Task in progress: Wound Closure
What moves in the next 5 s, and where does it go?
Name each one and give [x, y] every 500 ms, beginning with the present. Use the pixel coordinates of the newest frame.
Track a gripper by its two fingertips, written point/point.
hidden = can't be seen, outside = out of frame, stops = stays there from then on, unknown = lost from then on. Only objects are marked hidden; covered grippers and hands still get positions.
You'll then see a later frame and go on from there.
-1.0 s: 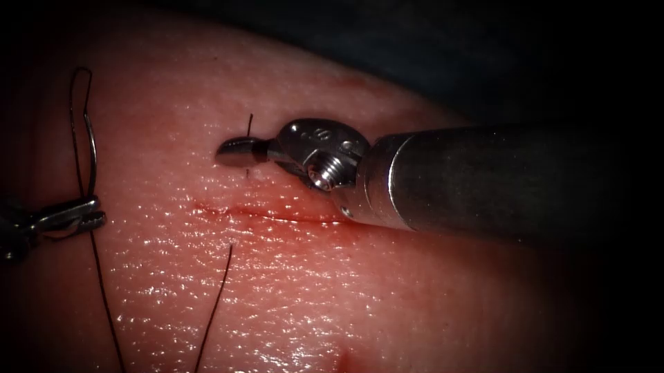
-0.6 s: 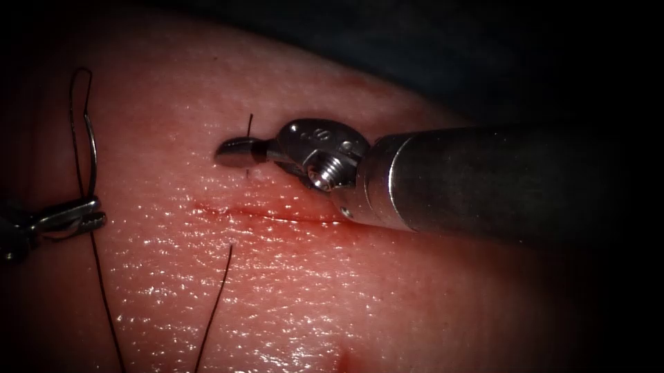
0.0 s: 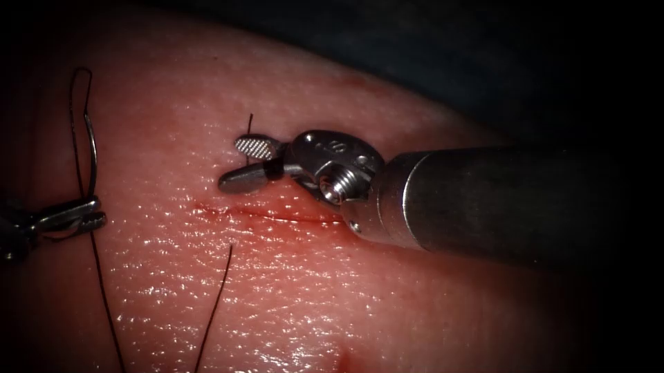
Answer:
right gripper: [219, 185]/[236, 143] [228, 162]/[255, 127] [244, 142]/[275, 124] [231, 151]/[262, 137] [215, 148]/[248, 133] [204, 143]/[231, 132] [216, 142]/[220, 140] [215, 142]/[218, 137] [214, 127]/[219, 120] [214, 112]/[219, 103] [213, 100]/[221, 88]

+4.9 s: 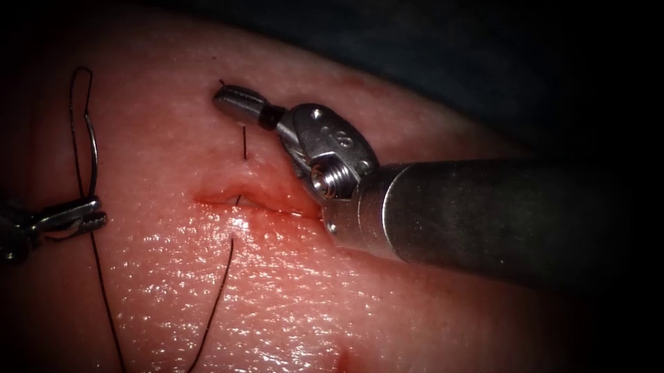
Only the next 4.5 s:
black suture thread: [147, 231] [149, 231] [150, 230] [150, 230] [149, 230] [148, 229] [152, 226] [163, 222] [149, 224] [145, 226]
curved suture needle: [92, 162] [92, 162] [92, 162] [92, 162] [87, 160] [80, 147] [99, 126] [135, 95] [166, 107] [170, 115]
left gripper: [100, 202]/[106, 219] [100, 202]/[106, 219] [100, 202]/[106, 219] [100, 202]/[106, 219] [93, 199]/[100, 216] [87, 188]/[93, 205] [107, 164]/[114, 182] [147, 127]/[152, 145] [164, 87]/[177, 130] [151, 79]/[165, 153]
right gripper: [214, 99]/[220, 90] [208, 102]/[225, 78] [203, 106]/[229, 67] [205, 102]/[236, 58] [226, 107]/[255, 61] [247, 131]/[274, 83] [254, 183]/[276, 129] [255, 214]/[274, 159] [254, 228]/[274, 173] [255, 232]/[274, 177]

